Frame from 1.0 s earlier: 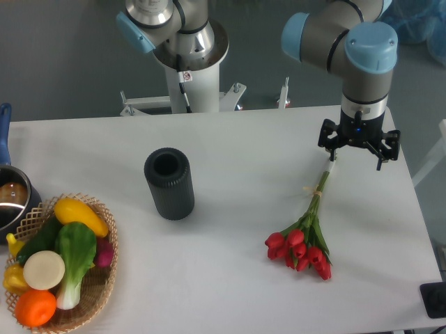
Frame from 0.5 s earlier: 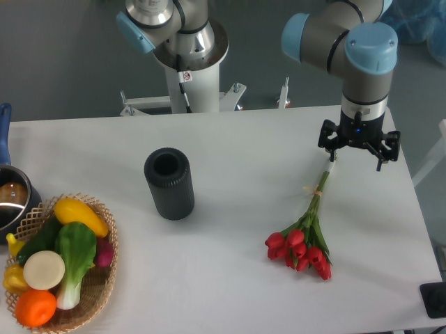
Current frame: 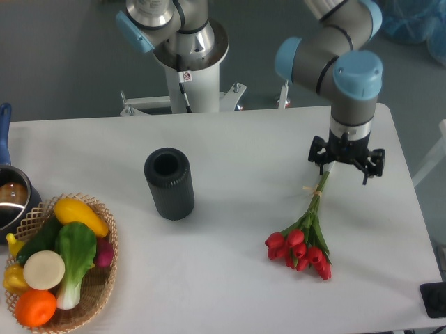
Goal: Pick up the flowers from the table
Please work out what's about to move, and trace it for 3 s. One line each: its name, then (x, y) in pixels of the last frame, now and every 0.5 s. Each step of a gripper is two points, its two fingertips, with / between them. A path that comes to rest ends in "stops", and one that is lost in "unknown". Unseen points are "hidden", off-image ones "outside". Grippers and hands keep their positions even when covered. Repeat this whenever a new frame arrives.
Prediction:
bouquet of red tulips: (303, 224) (303, 224) (303, 224) (303, 224) (306, 221) (324, 213) (339, 206)
gripper: (363, 179)/(324, 171) (361, 211)/(323, 200) (344, 226)/(308, 213) (326, 231)/(291, 218) (306, 228)/(306, 228) (336, 215)/(336, 215) (349, 205)/(349, 205)

